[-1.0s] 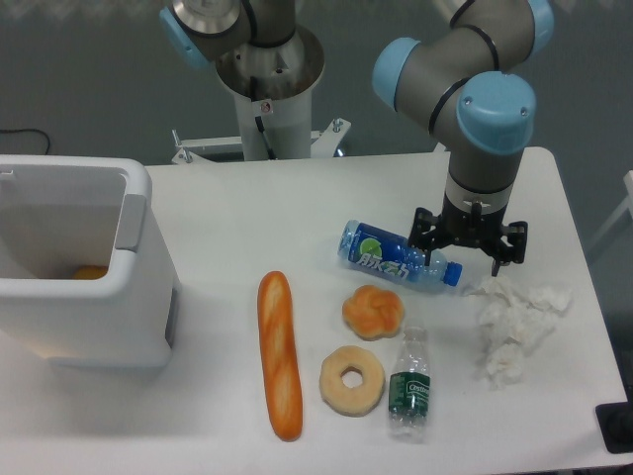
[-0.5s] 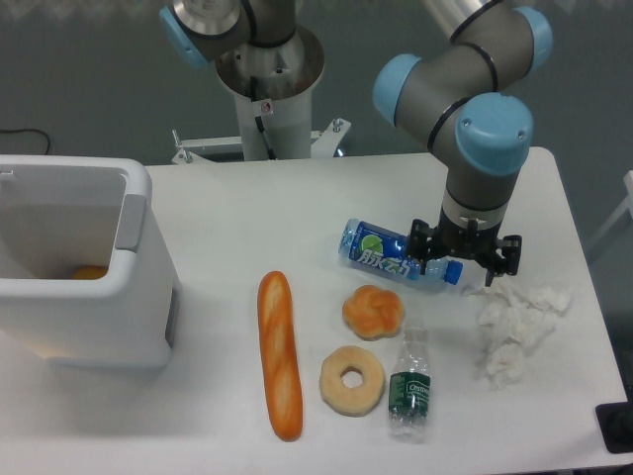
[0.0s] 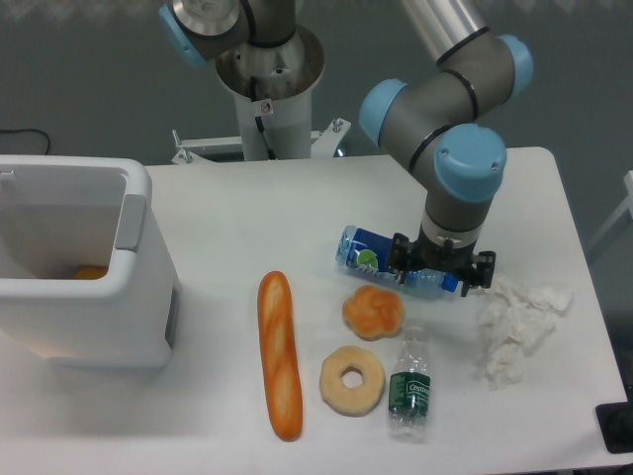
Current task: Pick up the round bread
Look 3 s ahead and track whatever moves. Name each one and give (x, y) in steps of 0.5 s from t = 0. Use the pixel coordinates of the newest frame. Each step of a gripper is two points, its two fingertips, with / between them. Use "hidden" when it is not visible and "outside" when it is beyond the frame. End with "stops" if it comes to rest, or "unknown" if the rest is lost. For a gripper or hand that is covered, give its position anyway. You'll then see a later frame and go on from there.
round orange-brown bread roll: (373, 312) (373, 312) (373, 312) (371, 312) (373, 312) (380, 314) (409, 305)
gripper: (461, 288)/(406, 277) (424, 303)/(369, 293) (401, 308)/(350, 297) (394, 307)/(346, 296) (373, 307)/(357, 303) (365, 305)/(365, 305) (393, 301)/(393, 301)

